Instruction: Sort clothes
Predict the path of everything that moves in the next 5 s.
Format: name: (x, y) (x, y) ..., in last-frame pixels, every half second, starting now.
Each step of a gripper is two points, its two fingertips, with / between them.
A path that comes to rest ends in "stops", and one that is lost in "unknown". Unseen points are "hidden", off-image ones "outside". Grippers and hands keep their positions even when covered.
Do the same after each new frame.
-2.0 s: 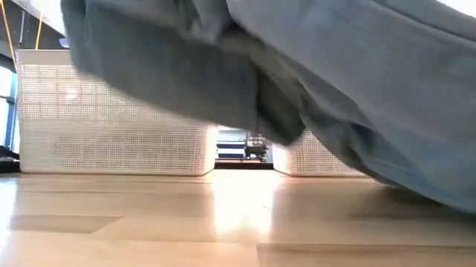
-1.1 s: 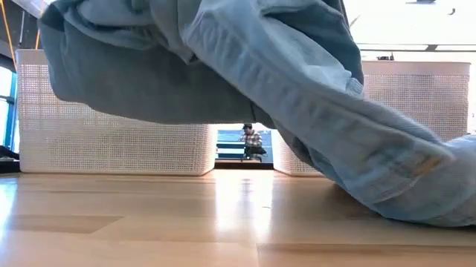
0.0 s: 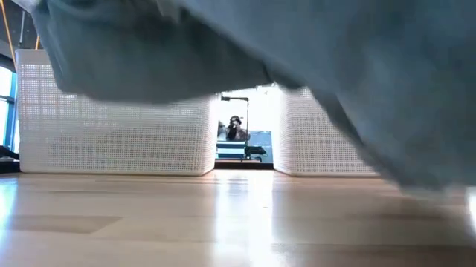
blue denim jeans: (283, 48) (271, 4) (189, 17) (109, 37) hidden hidden (160, 96) (160, 96) hidden hidden hidden
white perforated basket: (118, 113) (118, 113) (118, 113) (118, 113) (150, 115) (190, 117) (189, 117) (188, 117) (190, 117) (177, 117) (156, 116)
robot's left gripper: outside outside outside (111, 14)/(112, 15) (165, 83)/(166, 83) (194, 116)/(196, 115) (178, 58)/(183, 49) (136, 71)/(140, 69) (155, 132)/(155, 132) (125, 110)/(125, 111) (158, 60)/(159, 59)

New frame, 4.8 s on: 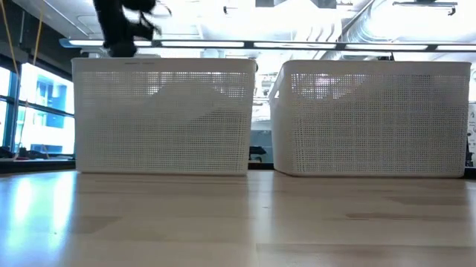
white perforated basket: (164, 116) (145, 116) (127, 116) (120, 116) stops
robot's left gripper: (126, 78)/(127, 79) (187, 84)/(188, 83) (157, 119)/(158, 120) (147, 51)/(148, 51) (126, 33)/(126, 33) (129, 32)/(129, 32) (114, 18)/(114, 18) (115, 18)/(115, 18) (125, 39)/(125, 39) (125, 38)/(125, 38) (130, 25)/(130, 25)
robot's right gripper: outside outside outside outside outside (372, 5)/(372, 5) (373, 25)/(373, 25) (370, 14)/(370, 14) (366, 33)/(366, 33) (357, 44)/(357, 44) (358, 41)/(358, 41)

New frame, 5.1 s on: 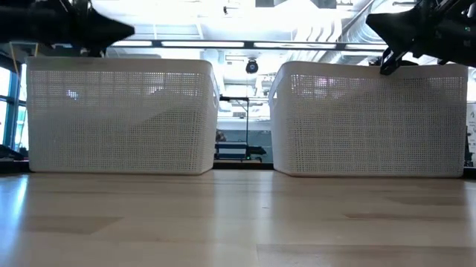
robot's left gripper: (134, 31)/(134, 31) (119, 23)/(119, 23) (111, 16)/(111, 16) (113, 14)/(113, 14) outside (112, 4)/(112, 4) (121, 36)/(121, 36) (107, 37)/(107, 37) (113, 57)/(113, 57) stops
robot's right gripper: (358, 40)/(358, 40) (362, 37)/(362, 37) (367, 60)/(367, 60) (370, 68)/(370, 68) (371, 65)/(371, 65) (371, 67)/(371, 67) (371, 66)/(371, 66) (372, 67)/(372, 67) (381, 70)/(381, 70) (366, 80)/(366, 80) (375, 77)/(375, 77)

